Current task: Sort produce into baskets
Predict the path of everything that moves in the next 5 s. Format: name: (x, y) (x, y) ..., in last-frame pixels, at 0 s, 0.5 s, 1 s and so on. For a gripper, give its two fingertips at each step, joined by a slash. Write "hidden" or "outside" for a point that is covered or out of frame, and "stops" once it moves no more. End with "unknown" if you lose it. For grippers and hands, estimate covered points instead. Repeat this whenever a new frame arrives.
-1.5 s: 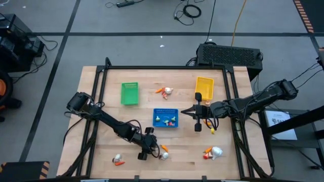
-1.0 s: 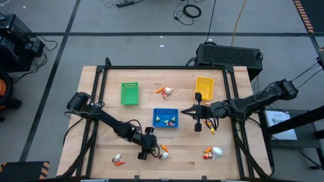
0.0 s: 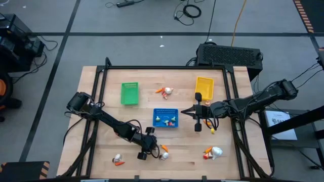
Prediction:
robot's left gripper: (156, 146)/(155, 149) (157, 145)/(157, 145) (155, 142)/(155, 142) (156, 141)/(154, 148) (158, 144)/(156, 152) (158, 145)/(157, 150) (156, 139)/(156, 141) (162, 108)/(162, 110) (166, 114)/(166, 116) (168, 110)/(169, 116) (177, 121)/(177, 129)
robot's right gripper: (181, 112)/(181, 112) (181, 112)/(181, 112) (181, 112)/(181, 112) (181, 112)/(181, 112) (181, 112)/(181, 112) (181, 112)/(181, 112) (181, 111)/(181, 111) (181, 110)/(181, 110) (183, 112)/(183, 112) (186, 122)/(186, 122) (191, 139)/(191, 139)

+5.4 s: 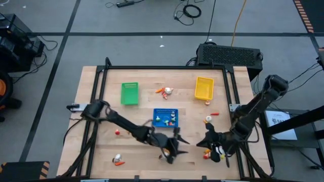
robot's left gripper: (191, 145)/(189, 153) (204, 150)/(203, 158) (205, 154)/(203, 161) (208, 155)/(206, 163) (207, 154)/(205, 162) (207, 155)/(205, 161) (207, 156)/(205, 161) (206, 159)/(206, 159) (206, 159)/(205, 161) (210, 155)/(208, 165) (211, 156)/(210, 165)
robot's right gripper: (197, 146)/(197, 146) (205, 142)/(205, 142) (206, 141)/(206, 141) (205, 140)/(205, 140) (205, 139)/(205, 139) (205, 139)/(205, 139) (205, 139)/(205, 139) (205, 139)/(205, 139) (205, 140)/(205, 140) (204, 140)/(204, 140) (203, 136)/(203, 136)

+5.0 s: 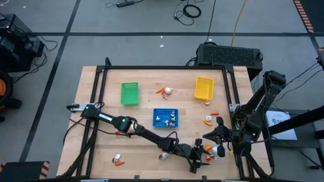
robot's left gripper: (211, 156)/(210, 165) (211, 155)/(210, 165) (210, 157)/(210, 164) (210, 156)/(210, 163) (210, 157)/(210, 161) (210, 157)/(210, 160) (202, 152)/(201, 155) (177, 126)/(176, 128) (164, 111)/(164, 114) (160, 99)/(160, 102) (161, 108)/(162, 110)
robot's right gripper: (203, 136)/(203, 136) (202, 136)/(202, 136) (202, 136)/(202, 136) (202, 136)/(202, 136) (202, 136)/(202, 136) (202, 138)/(202, 138) (202, 137)/(202, 137) (202, 137)/(202, 137) (202, 138)/(202, 138) (201, 143)/(201, 143) (200, 148)/(200, 148)

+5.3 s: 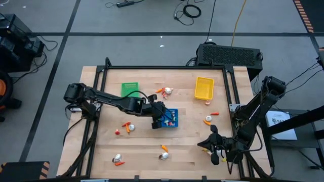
white toy garlic: (166, 155) (166, 155) (166, 155) (166, 155) (166, 155) (166, 155) (170, 153) (177, 150) stops
orange toy carrot: (165, 148) (165, 148) (165, 148) (165, 148) (165, 148) (165, 148) (166, 146) (168, 142) stops
robot's left gripper: (164, 111)/(165, 113) (164, 113)/(165, 119) (168, 122)/(168, 129) (166, 155)/(164, 163) (163, 157)/(162, 166) (163, 155)/(161, 162) (162, 154)/(162, 161) (164, 155)/(163, 163) (163, 154)/(161, 162) (159, 152)/(158, 160) (159, 153)/(159, 160)

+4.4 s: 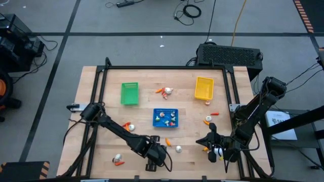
robot's left gripper: (160, 152)/(159, 160) (158, 152)/(158, 160) (159, 152)/(160, 160) (158, 153)/(159, 159) (159, 153)/(159, 154) (169, 132)/(169, 132) (171, 112)/(172, 114) (160, 116)/(161, 121) (135, 143)/(134, 149) (114, 156)/(114, 162) (111, 159)/(110, 164)
robot's right gripper: (196, 142)/(196, 142) (196, 142)/(196, 142) (196, 142)/(196, 142) (196, 142)/(196, 142) (196, 142)/(196, 142) (196, 142)/(196, 142) (197, 144)/(197, 144) (197, 144)/(197, 144) (195, 143)/(195, 143) (192, 139)/(192, 139) (191, 137)/(191, 137)

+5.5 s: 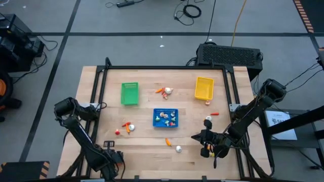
robot's left gripper: (112, 157)/(111, 162) (113, 157)/(112, 166) (115, 156)/(114, 165) (116, 158)/(115, 164) (115, 157)/(114, 161) (128, 140)/(128, 144) (166, 120)/(166, 124) (166, 115)/(167, 121) (149, 119)/(151, 126) (123, 130)/(124, 137) (114, 129)/(115, 136)

